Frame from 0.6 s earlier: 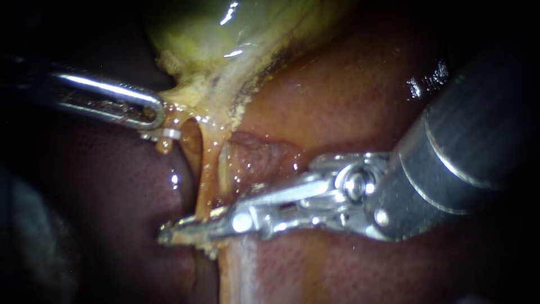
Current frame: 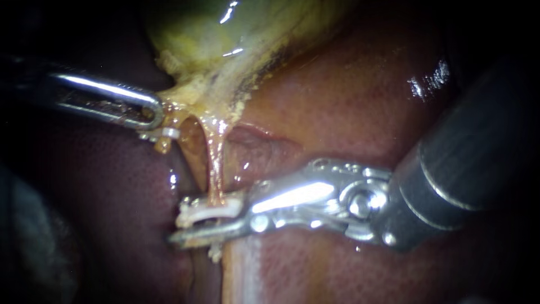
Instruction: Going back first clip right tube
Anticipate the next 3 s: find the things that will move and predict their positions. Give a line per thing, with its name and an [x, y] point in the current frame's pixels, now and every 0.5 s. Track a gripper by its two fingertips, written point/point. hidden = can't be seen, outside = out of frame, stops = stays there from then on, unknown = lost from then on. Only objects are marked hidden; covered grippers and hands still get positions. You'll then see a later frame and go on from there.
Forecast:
white surgical clip: [208, 212] [225, 212] [225, 212] [225, 212] [228, 213] [237, 217] [244, 220]
green gallbladder with tubes: [239, 51] [239, 51] [239, 51] [239, 51] [241, 52] [249, 55] [255, 58]
left gripper: [162, 113]/[159, 120] [161, 113]/[159, 120] [159, 113]/[158, 120] [159, 113]/[157, 120] [166, 114]/[163, 121] [187, 120]/[183, 127] [205, 125]/[201, 132]
right gripper: [183, 203]/[170, 241] [210, 181]/[204, 236] [279, 154]/[278, 215] [312, 144]/[314, 210] [324, 149]/[326, 212] [332, 150]/[334, 212] [334, 150]/[337, 213]

